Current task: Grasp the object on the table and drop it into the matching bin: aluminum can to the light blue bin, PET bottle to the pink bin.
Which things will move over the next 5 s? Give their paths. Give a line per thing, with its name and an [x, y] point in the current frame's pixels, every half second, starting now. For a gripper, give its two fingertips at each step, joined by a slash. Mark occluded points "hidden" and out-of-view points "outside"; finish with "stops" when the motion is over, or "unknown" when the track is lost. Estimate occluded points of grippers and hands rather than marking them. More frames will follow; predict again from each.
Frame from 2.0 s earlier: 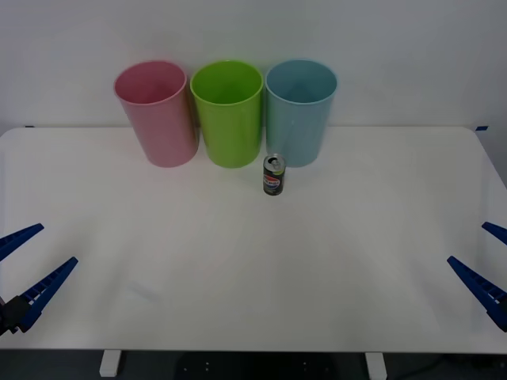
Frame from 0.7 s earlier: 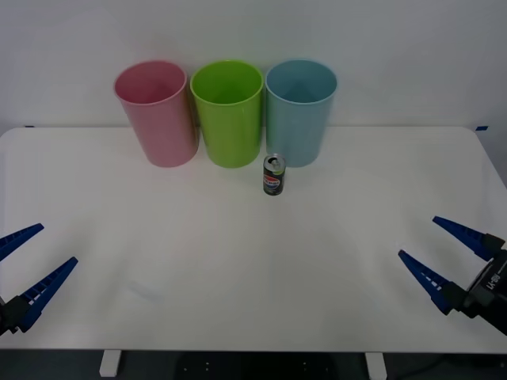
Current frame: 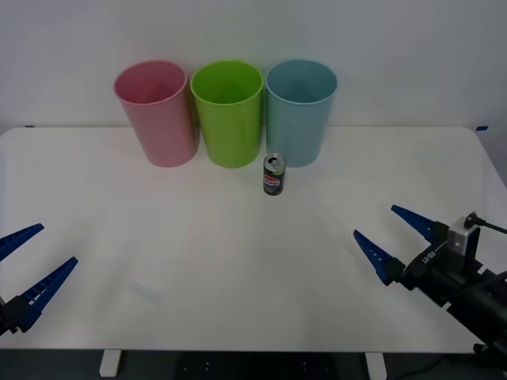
robot's right gripper: [360, 232]/[394, 209] [333, 223]/[369, 205] [311, 214]/[348, 201] [294, 205]/[334, 196] [280, 198]/[320, 191] [268, 189]/[308, 184] [256, 189]/[296, 183] [253, 182]/[291, 177] [253, 176]/[291, 170] [261, 174]/[285, 171] [273, 172]/[276, 171]

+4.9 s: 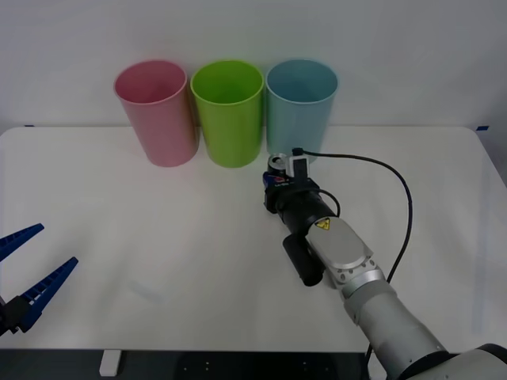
black Pepsi can: [276, 173] [277, 171] [292, 171] [310, 169] [321, 148] [327, 115] [327, 79] [318, 53] [312, 43] [309, 39] hidden
robot's right gripper: [272, 172]/[276, 172] [273, 169]/[276, 168] [287, 168]/[290, 167] [305, 164]/[308, 164] [314, 144]/[317, 144] [318, 110]/[322, 110] [319, 74]/[322, 73] [308, 47]/[311, 46] [302, 35]/[305, 35] [301, 34]/[304, 34] [291, 34]/[312, 31]

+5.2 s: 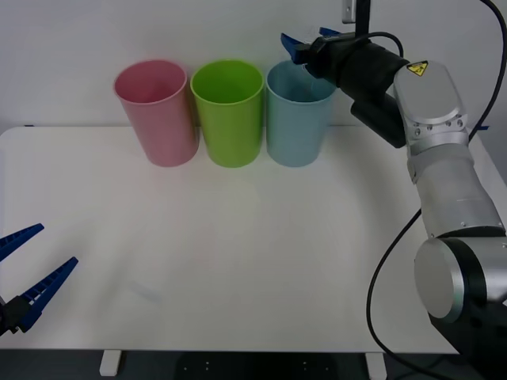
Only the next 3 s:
robot's right gripper: [284, 34]/[319, 30] [289, 32]/[329, 28] [305, 53]/[345, 44] [328, 96]/[366, 80] [356, 158]/[391, 128] [378, 205]/[413, 172] [388, 232]/[423, 199]

